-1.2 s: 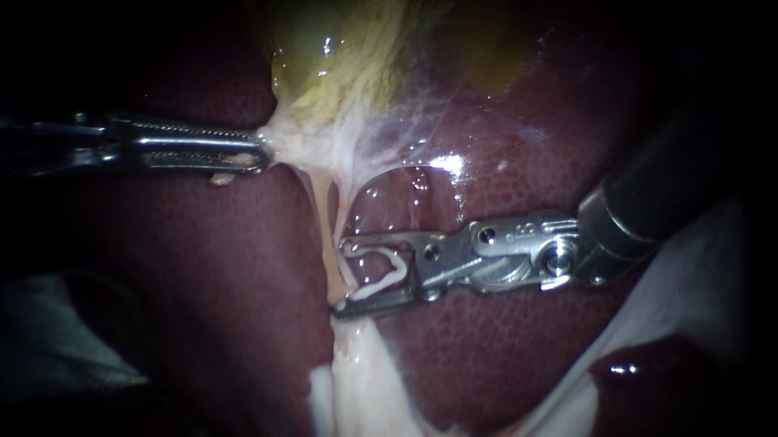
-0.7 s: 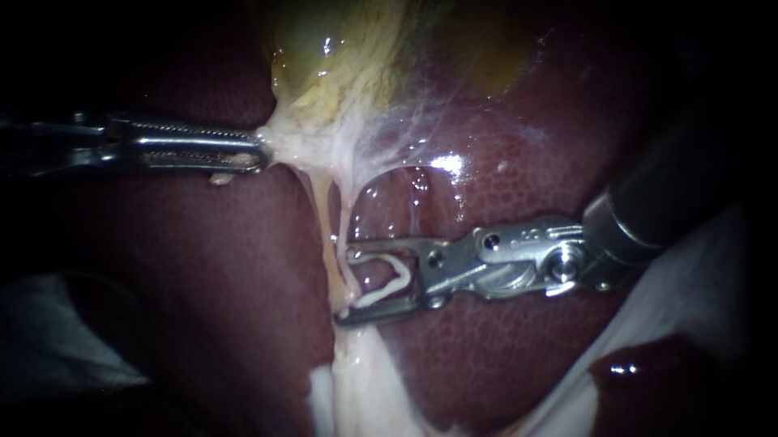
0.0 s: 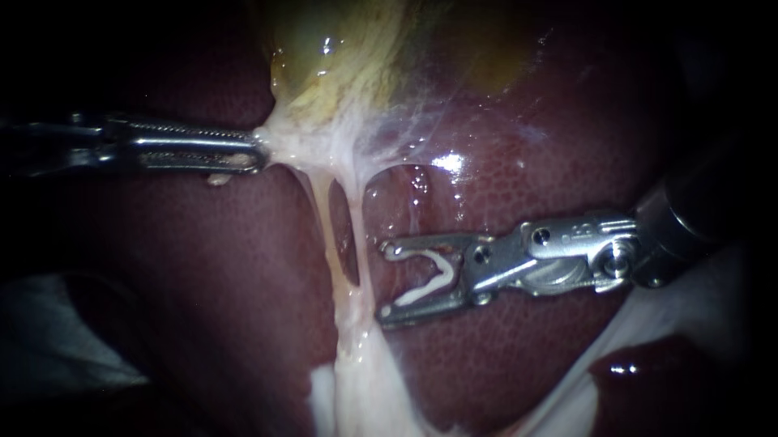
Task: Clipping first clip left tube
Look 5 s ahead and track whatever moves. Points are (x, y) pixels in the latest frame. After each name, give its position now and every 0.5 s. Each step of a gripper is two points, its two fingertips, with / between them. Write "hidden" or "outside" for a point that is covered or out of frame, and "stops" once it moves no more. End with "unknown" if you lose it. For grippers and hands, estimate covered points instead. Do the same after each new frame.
white surgical clip: (423, 276) (409, 277) (396, 278) (385, 278) (379, 276) (363, 283) (344, 292) (327, 299) (317, 310) (313, 328) (315, 330)
tan tube (cystic duct): (331, 243) (331, 243) (331, 243) (331, 243) (331, 243) (328, 243) (324, 243) (320, 243) (317, 247) (316, 254) (319, 255)
right gripper: (382, 249)/(378, 318) (369, 253)/(364, 318) (356, 256)/(350, 317) (346, 258)/(340, 316) (341, 256)/(335, 313) (324, 263)/(320, 320) (303, 272)/(302, 330) (284, 279)/(284, 338) (273, 289)/(275, 350) (268, 309)/(272, 368) (270, 314)/(274, 367)

